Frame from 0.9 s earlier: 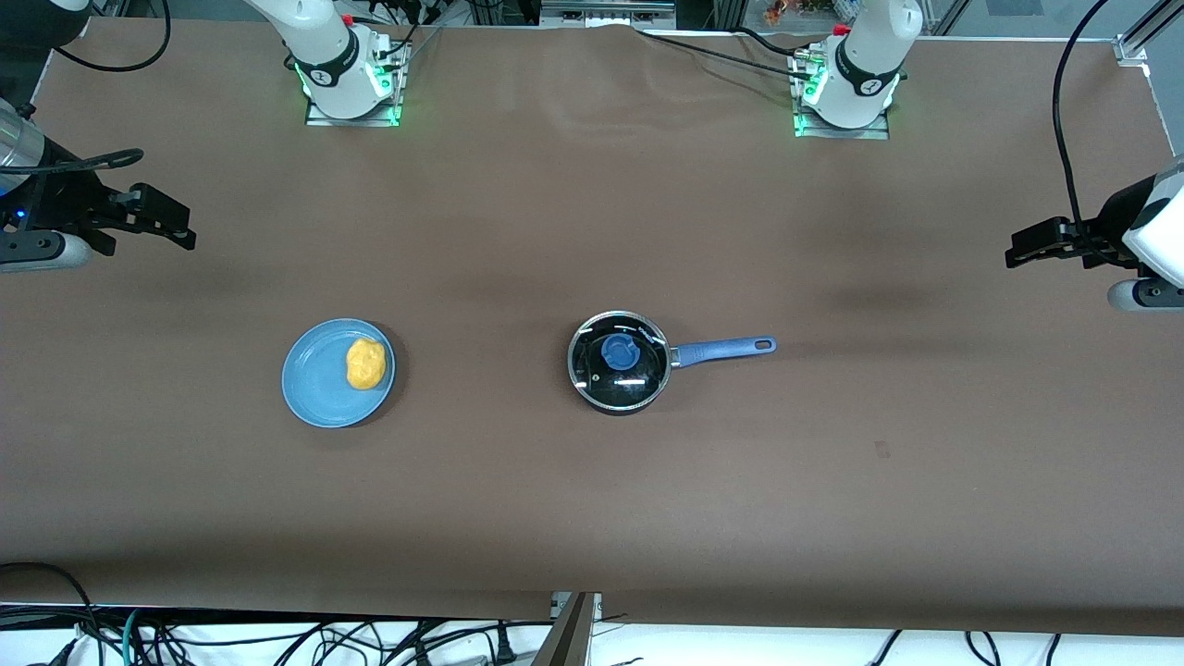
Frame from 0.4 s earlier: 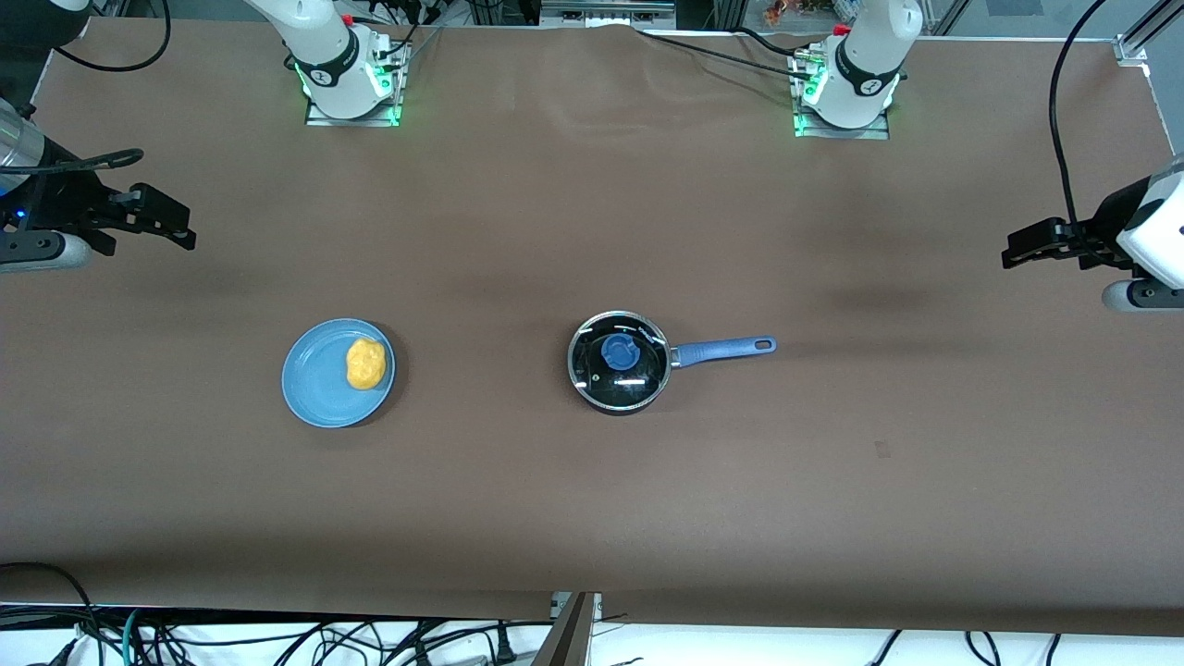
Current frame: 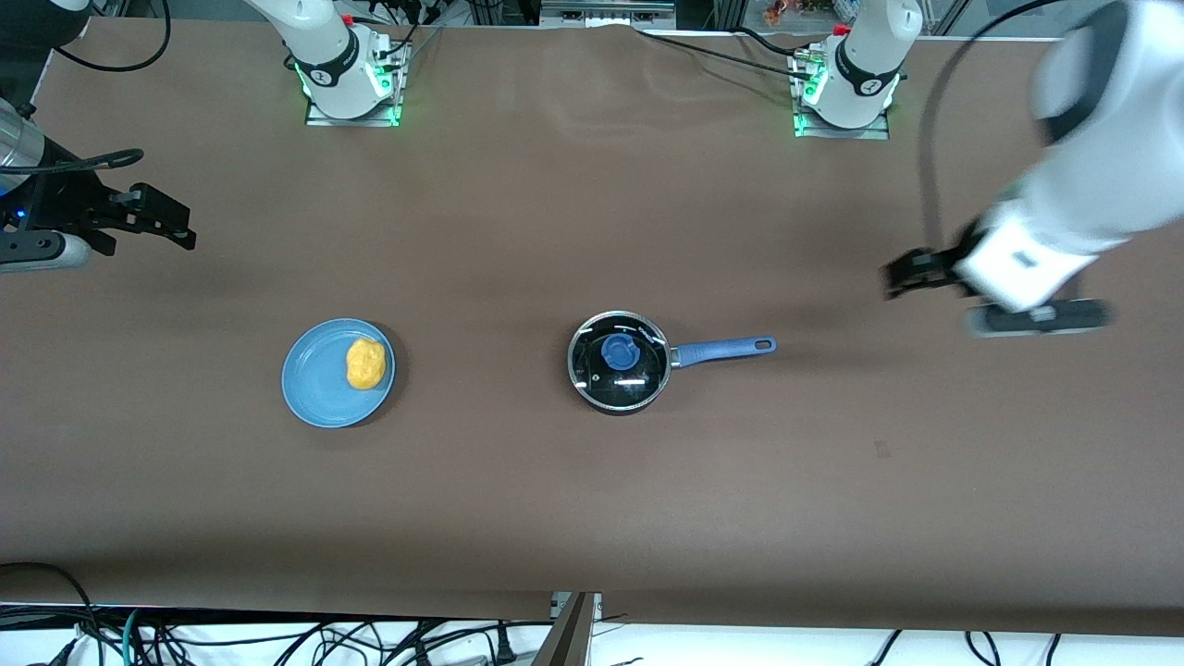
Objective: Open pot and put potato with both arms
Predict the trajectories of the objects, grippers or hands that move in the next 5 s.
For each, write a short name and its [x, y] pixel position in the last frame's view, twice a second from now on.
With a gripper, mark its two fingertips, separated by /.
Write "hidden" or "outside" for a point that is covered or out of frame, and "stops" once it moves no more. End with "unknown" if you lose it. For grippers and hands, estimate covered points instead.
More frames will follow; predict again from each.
glass lid with blue knob: [618, 361] [618, 361] [618, 361] [618, 361] [618, 361] [618, 361] [618, 361] [619, 362] [654, 373] [746, 396] [891, 388]
robot's left gripper: [886, 294]/[955, 290] [670, 344]/[728, 332] [613, 359]/[667, 347] [600, 361]/[651, 347] [595, 359]/[646, 345] [601, 366]/[648, 353] [602, 367]/[642, 356] [605, 368]/[638, 358] [614, 374]/[648, 364] [734, 404]/[772, 400] [891, 390]/[930, 395]
robot's right gripper: [117, 248]/[189, 243] [118, 248]/[191, 242] [120, 248]/[193, 242] [120, 248]/[193, 242] [119, 248]/[192, 242] [124, 251]/[196, 245] [218, 311]/[277, 306] [289, 361]/[342, 353] [325, 368]/[375, 361] [334, 363]/[378, 357] [352, 363]/[373, 360]

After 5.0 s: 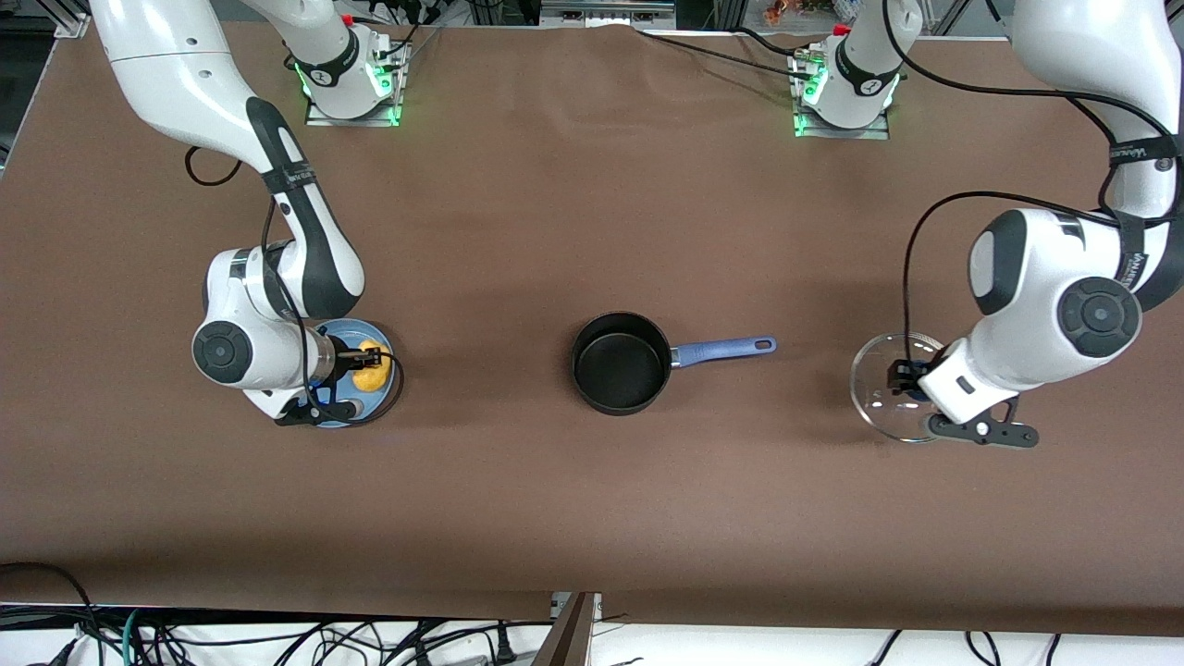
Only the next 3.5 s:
glass lid with blue knob: [903, 387] [914, 363] [898, 335] stops
yellow potato: [372, 366] [427, 344] [552, 340] [609, 364] [611, 371] [608, 370] [602, 365] [614, 357]
robot's left gripper: [897, 389]/[936, 395] [909, 361]/[942, 367] [891, 330]/[924, 336] [893, 330]/[943, 338] [966, 312]/[1032, 317] [1022, 271]/[1099, 273] [1012, 275]/[1087, 275] [1005, 276]/[1081, 276]
robot's right gripper: [352, 363]/[373, 361] [410, 339]/[432, 342] [561, 324]/[581, 334] [577, 338]/[613, 363] [469, 343]/[522, 362] [263, 284]/[329, 292] [132, 215]/[198, 214] [125, 209]/[196, 207]

